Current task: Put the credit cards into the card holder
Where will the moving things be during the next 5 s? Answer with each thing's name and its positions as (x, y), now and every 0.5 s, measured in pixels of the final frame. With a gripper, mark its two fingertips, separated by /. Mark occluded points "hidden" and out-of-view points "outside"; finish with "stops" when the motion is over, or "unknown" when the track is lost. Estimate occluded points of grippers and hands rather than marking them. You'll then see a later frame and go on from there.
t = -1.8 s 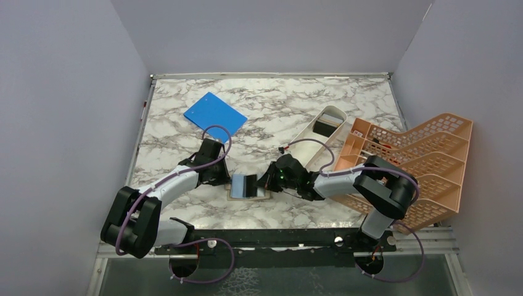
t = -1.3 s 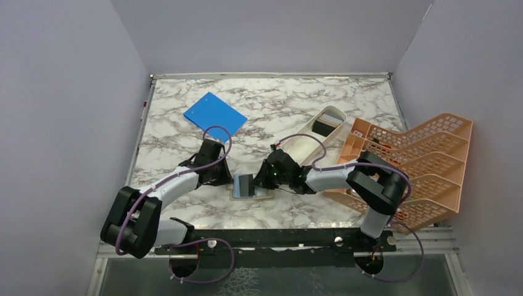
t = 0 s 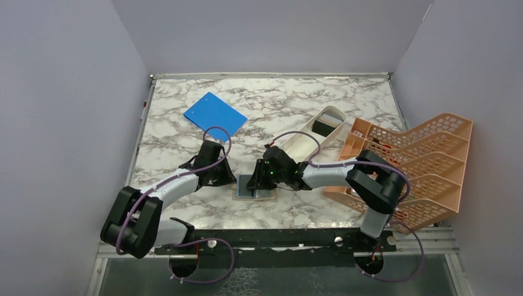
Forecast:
black credit card: (246, 186) (246, 186) (247, 186) (247, 186) (247, 186) (247, 186) (247, 186) (248, 186) (250, 184) (254, 184) (257, 184)
robot's left gripper: (235, 180)/(236, 180) (234, 182)/(235, 181) (236, 177)/(239, 177) (241, 183)/(241, 183) (239, 184)/(239, 184) (239, 184)/(239, 184) (239, 184)/(239, 184) (243, 184)/(245, 183) (247, 182)/(249, 181) (249, 181)/(250, 180) (255, 181)/(257, 180)
robot's right gripper: (247, 186)/(253, 187) (251, 187)/(253, 187) (253, 185)/(257, 186) (254, 185)/(254, 185) (256, 189)/(257, 189) (256, 189)/(256, 189) (255, 189)/(256, 189) (255, 189)/(255, 189) (254, 188)/(256, 188) (257, 184)/(260, 184) (265, 173)/(273, 172)

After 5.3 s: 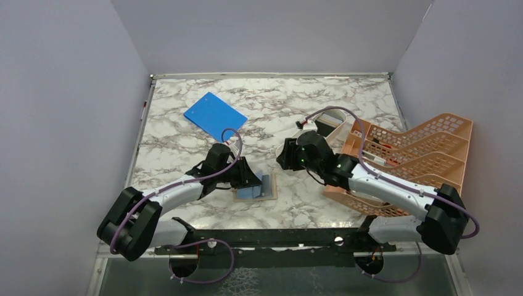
robot's left gripper: (259, 183)/(261, 182) (255, 179)/(257, 179) (246, 164)/(250, 163) (227, 153)/(243, 156) (221, 151)/(243, 156) stops
robot's right gripper: (278, 159)/(288, 157) (291, 140)/(302, 139) (298, 126)/(312, 123) (315, 130)/(326, 123) (316, 135)/(326, 126) (318, 129)/(327, 120) (322, 124)/(326, 120) (326, 119)/(327, 118) stops

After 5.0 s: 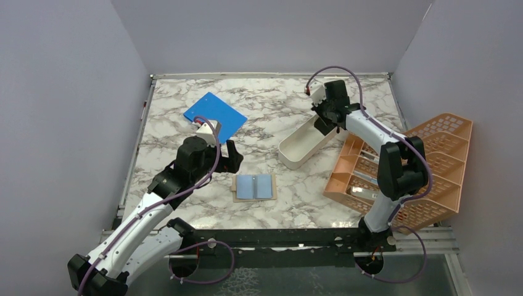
black credit card: (324, 127) (317, 132) (317, 132) (317, 132) (317, 132) (318, 131) (320, 130) (320, 129) (315, 135) (310, 141) (310, 142)
robot's left gripper: (220, 153)/(242, 156) (220, 153)/(242, 156) (220, 153)/(242, 156) (221, 154)/(243, 157) (232, 154)/(248, 156) (267, 149)/(280, 148) (278, 151)/(291, 151) (281, 142)/(294, 141) (278, 150)/(282, 150) (273, 157)/(276, 157) (273, 157)/(276, 157)
robot's right gripper: (326, 116)/(326, 116) (318, 123)/(332, 111) (321, 129)/(333, 117) (327, 123)/(334, 116) (324, 120)/(335, 110) (322, 120)/(336, 108) (322, 125)/(336, 113) (323, 124)/(336, 113) (323, 124)/(336, 113) (318, 132)/(331, 120) (318, 133)/(330, 122)

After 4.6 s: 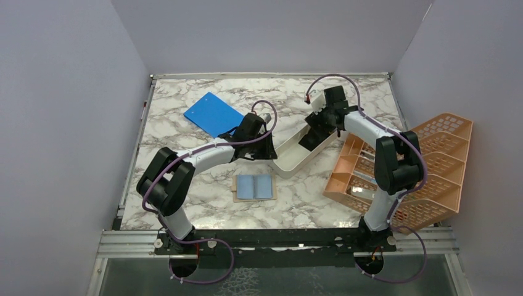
black credit card: hidden hidden hidden (321, 132) (322, 132) (322, 132) (322, 132) (304, 135) (279, 155) (261, 178) (258, 180)
robot's left gripper: (273, 157)/(276, 157) (273, 157)/(276, 157) (273, 157)/(276, 157) (273, 156)/(276, 156) (273, 156)/(276, 156) (273, 157)/(277, 157) (273, 153)/(282, 153) (263, 142)/(275, 141) (242, 169)/(248, 168) (235, 180)/(238, 179) (238, 180)/(240, 180)
robot's right gripper: (318, 133)/(331, 122) (319, 132)/(331, 122) (324, 128)/(331, 122) (326, 125)/(329, 123) (329, 122)/(330, 121) (325, 122)/(325, 122) (311, 118)/(311, 118) (300, 122)/(300, 122) (281, 154)/(281, 154) (262, 174)/(262, 174) (260, 176)/(260, 176)

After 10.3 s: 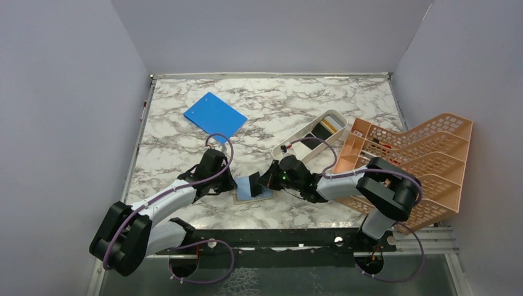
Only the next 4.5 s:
tan card holder with blue sleeves: (254, 188) (254, 189) (257, 190) (258, 190) (263, 195) (266, 197) stops
black credit card: (255, 184) (256, 186) (264, 191) (265, 191) (276, 196) stops
robot's left gripper: (237, 185)/(237, 185) (237, 185)/(237, 185) (242, 185)/(242, 185) (242, 185)/(242, 185) (247, 191)/(247, 191) (253, 193)/(253, 193) stops
robot's right gripper: (258, 180)/(258, 180) (256, 183)/(258, 183) (270, 191)/(270, 191) (269, 190)/(269, 190) (280, 195)/(280, 195) stops

